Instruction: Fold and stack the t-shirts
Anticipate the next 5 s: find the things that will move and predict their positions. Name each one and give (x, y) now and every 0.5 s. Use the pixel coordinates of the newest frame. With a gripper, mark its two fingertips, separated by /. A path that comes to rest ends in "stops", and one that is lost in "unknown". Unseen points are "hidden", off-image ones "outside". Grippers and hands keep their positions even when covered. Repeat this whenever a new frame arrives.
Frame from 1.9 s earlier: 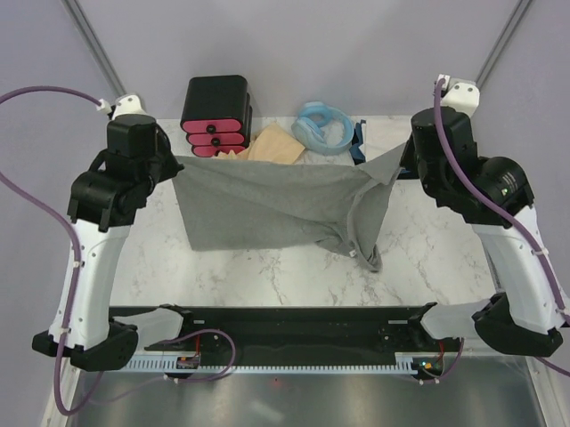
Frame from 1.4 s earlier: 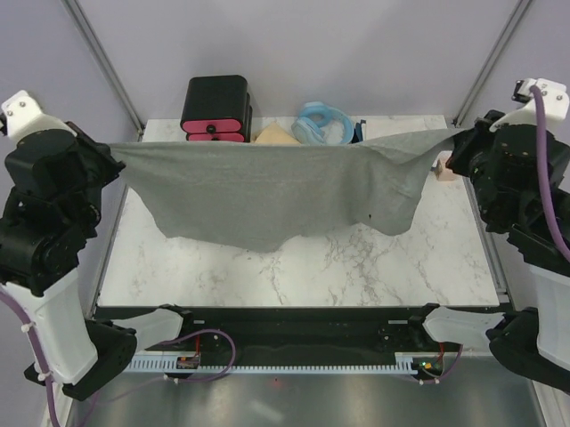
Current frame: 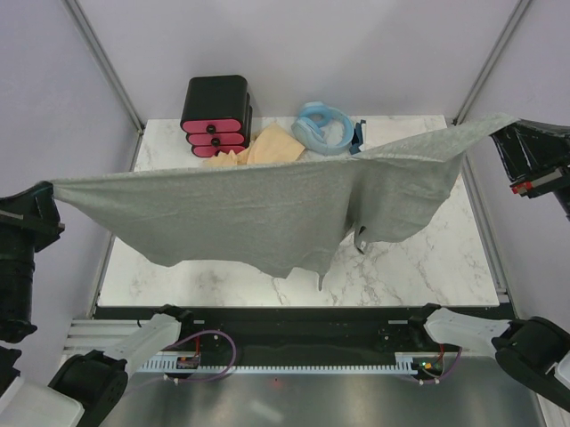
grey t-shirt: (272, 208) (272, 236) (283, 237) (309, 198) (272, 216) (276, 239) (275, 240) (272, 238) (270, 236) stops
robot's left gripper: (47, 179)/(47, 179) (105, 159)/(105, 159) (177, 170)/(177, 170) (140, 171)/(140, 171) (97, 172)/(97, 172) (155, 178)/(155, 178) (182, 177)/(182, 177) (187, 159)/(187, 159) (188, 158)/(188, 158) (189, 152)/(189, 152) (177, 159)/(185, 157)
robot's right gripper: (491, 110)/(491, 110) (404, 99)/(404, 99) (381, 136)/(381, 136) (456, 134)/(456, 134) (458, 131)/(458, 131) (384, 136)/(384, 136) (366, 165)/(366, 165) (364, 166)/(364, 166) (354, 156)/(354, 156) (338, 150)/(350, 147) (335, 142)/(352, 140)

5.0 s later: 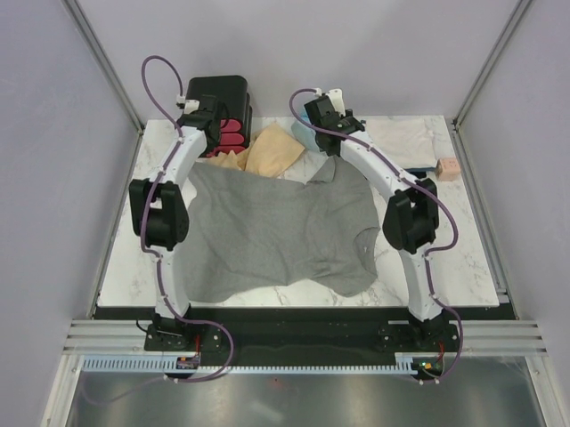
yellow t-shirt: (259, 157) (259, 157) (259, 157) (259, 157) (259, 157) (256, 156) (254, 156) (250, 156) (254, 144) (245, 121) (232, 153)
robot's left gripper: (179, 158)/(186, 157) (160, 180)/(172, 178) (170, 213)/(181, 209) (178, 221)/(188, 218) (176, 209)/(185, 207) (178, 212)/(185, 210) (176, 216)/(183, 215) (178, 223)/(184, 222) (181, 229)/(188, 227) (180, 227)/(187, 224) (175, 234)/(183, 229)
robot's right gripper: (334, 143)/(352, 140) (347, 166)/(364, 164) (309, 164)/(326, 161) (268, 163)/(284, 163) (266, 159)/(283, 162) (263, 162)/(278, 168) (262, 164)/(262, 164) (260, 154)/(260, 154) (251, 117)/(251, 117) (243, 83)/(243, 83) (199, 132)/(199, 132)

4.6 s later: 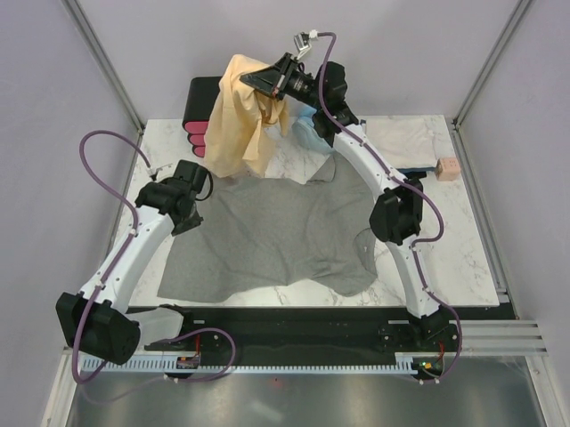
yellow t-shirt: (242, 116) (230, 163) (217, 210) (206, 251) (205, 249) (205, 249) (204, 248) (184, 211) (164, 178) (169, 152) (204, 128)
robot's left gripper: (180, 229)/(187, 226) (173, 236)/(181, 231) (161, 244)/(168, 237) (164, 248)/(177, 238) (167, 240)/(183, 229) (178, 231)/(196, 222) (197, 244)/(197, 244) (171, 183)/(171, 183) (108, 114)/(108, 114) (148, 134)/(148, 134) (187, 80)/(187, 80)
robot's right gripper: (240, 81)/(240, 81) (189, 151)/(189, 151) (176, 194)/(176, 194) (182, 210)/(187, 215) (217, 177)/(226, 185) (239, 168)/(248, 172) (250, 173)/(261, 179) (269, 175)/(279, 181) (285, 183)/(295, 189) (291, 187)/(301, 193) (290, 190)/(301, 197)

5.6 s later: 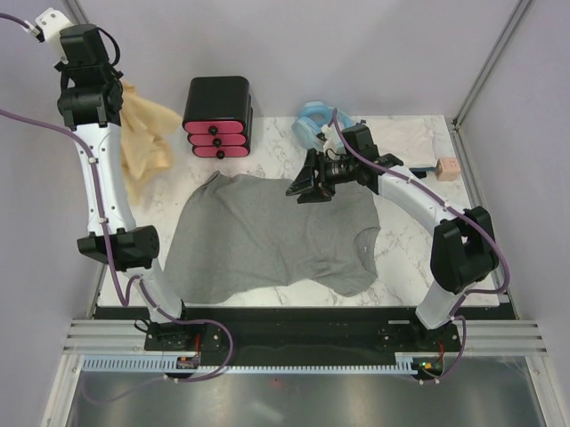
yellow t-shirt: (138, 140) (108, 153) (128, 145) (154, 139) (158, 137) (152, 153) (153, 166) stops
robot's left gripper: (96, 73)/(96, 73) (91, 81)/(91, 81) (103, 81)/(103, 81) (129, 71)/(129, 71) (122, 71)/(122, 71) (102, 74)/(111, 67) (105, 71)/(119, 61) (45, 101)/(54, 89) (52, 120)/(56, 111) (52, 108)/(52, 108) (20, 122)/(20, 122)

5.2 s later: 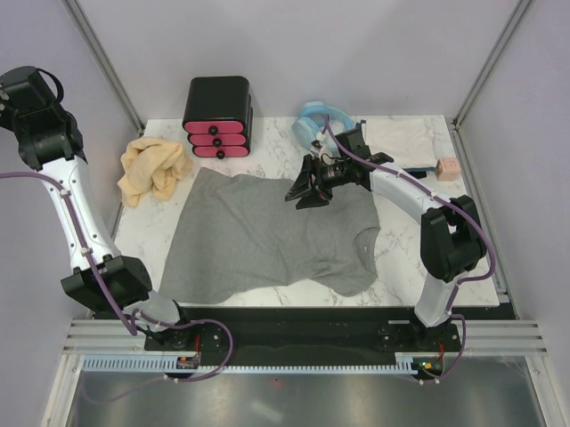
robot's left gripper: (17, 117)/(17, 117) (69, 127)/(75, 120) (180, 159)/(192, 153) (193, 219)/(204, 215) (210, 209)/(219, 207) (217, 185)/(217, 185) (220, 184)/(220, 184) (219, 184)/(219, 184) (209, 194)/(209, 194) (202, 194)/(202, 194) (193, 192)/(193, 192)
robot's right gripper: (287, 199)/(296, 206) (290, 202)/(300, 209) (296, 201)/(310, 206) (339, 219)/(360, 221) (335, 201)/(355, 199) (335, 179)/(335, 179) (341, 184)/(341, 184) stops

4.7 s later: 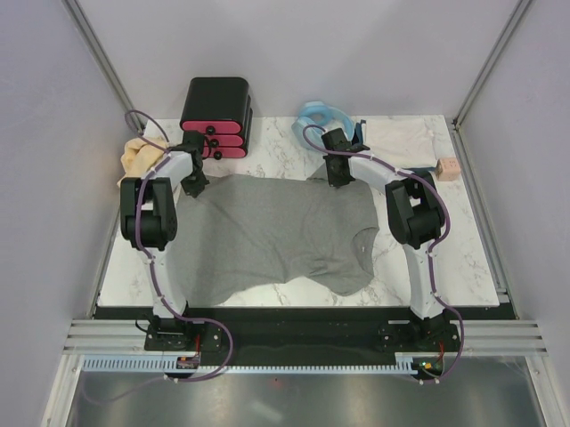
robot's right gripper: (339, 185)/(339, 185) (339, 185)/(343, 184) (331, 175)/(335, 174) (324, 174)/(338, 173) (321, 178)/(335, 178) (319, 183)/(334, 183) (313, 178)/(326, 179) (308, 170)/(321, 171) (298, 158)/(308, 158) (304, 147)/(317, 147) (341, 216)/(356, 216)

